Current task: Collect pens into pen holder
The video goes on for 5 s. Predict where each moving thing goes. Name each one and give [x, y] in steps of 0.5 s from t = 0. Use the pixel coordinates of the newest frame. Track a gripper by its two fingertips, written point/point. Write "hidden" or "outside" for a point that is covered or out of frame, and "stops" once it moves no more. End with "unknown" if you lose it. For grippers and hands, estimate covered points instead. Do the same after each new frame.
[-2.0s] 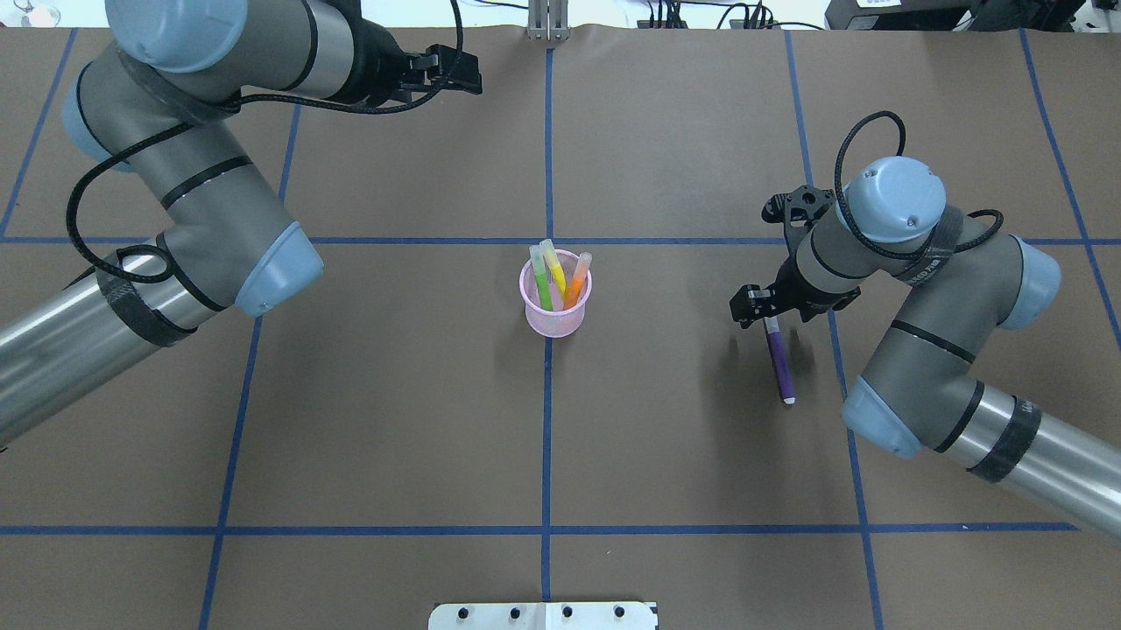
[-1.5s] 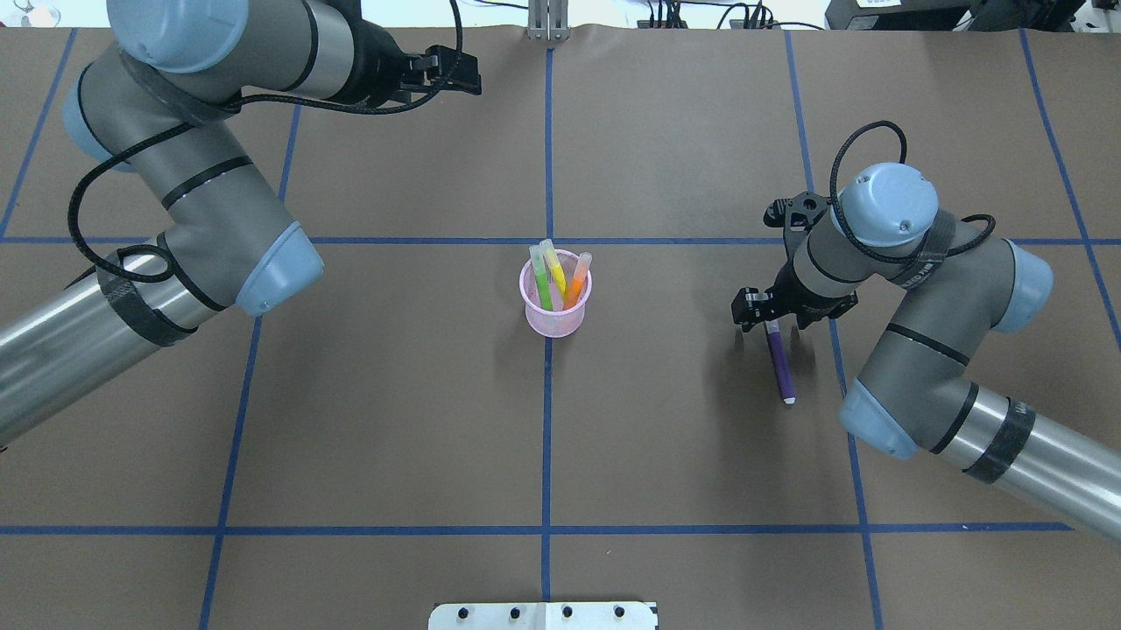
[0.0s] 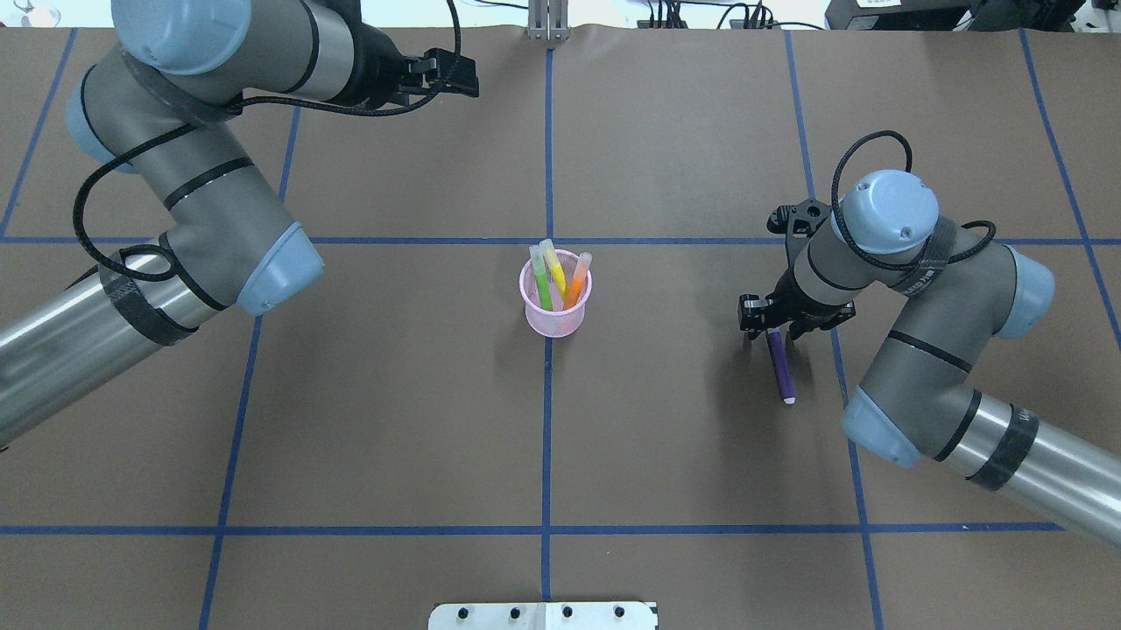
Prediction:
purple highlighter pen: [779, 357] [779, 357] [776, 356] [765, 341] [746, 289] [714, 217] [662, 178] [613, 196] [580, 233] [564, 242] [553, 258]
robot's left gripper: [411, 95]/[475, 88] [411, 96]/[475, 89] [412, 95]/[476, 87] [412, 94]/[476, 87] [397, 79]/[461, 73] [341, 76]/[404, 77] [304, 74]/[366, 77] [293, 81]/[354, 84] [281, 90]/[342, 93] [276, 95]/[338, 98] [274, 96]/[335, 100]
robot's right gripper: [751, 335]/[789, 335] [754, 335]/[785, 335] [756, 335]/[780, 335] [757, 332]/[768, 332] [734, 273]/[745, 273] [706, 187]/[717, 187] [659, 140]/[670, 139] [607, 167]/[618, 165] [560, 217]/[572, 213] [545, 220]/[556, 216] [548, 229]/[559, 225]

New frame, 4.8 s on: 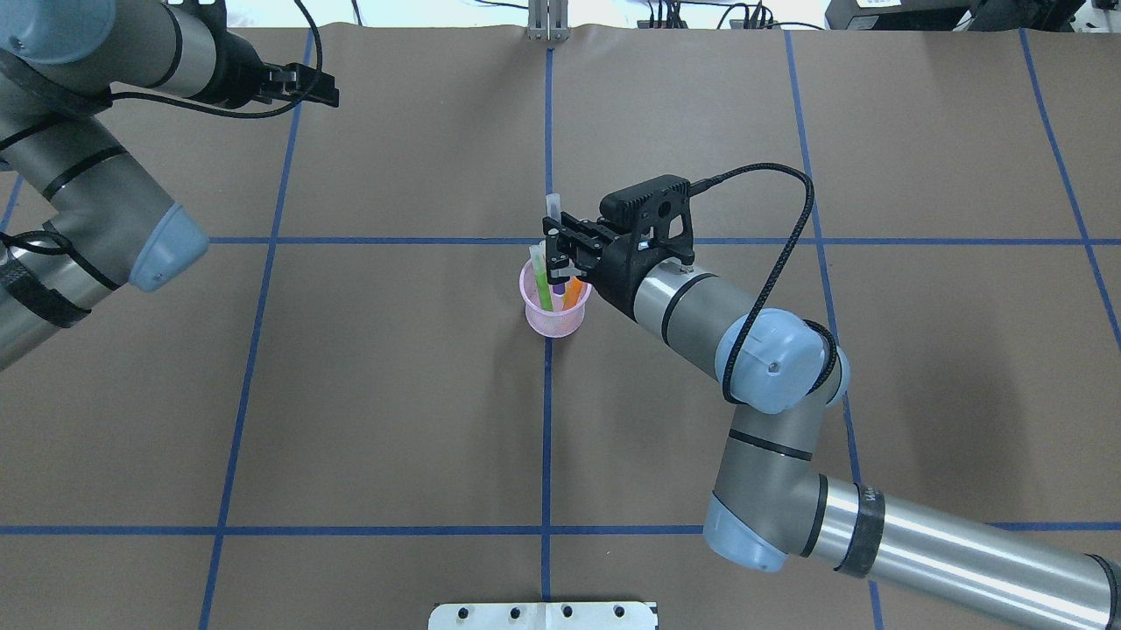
purple highlighter pen: [555, 247] [551, 271] [550, 291] stops
robot's left gripper: [275, 96]/[336, 99] [274, 97]/[335, 100] [258, 86]/[319, 88] [159, 61]/[223, 67] [55, 63]/[128, 77] outside outside outside outside outside outside
robot's right gripper: [548, 224]/[559, 220] [538, 238]/[566, 228] [521, 245]/[584, 222] [594, 197]/[661, 183] [768, 147]/[834, 149] [952, 140]/[1021, 146] [1091, 212]/outside outside outside outside outside

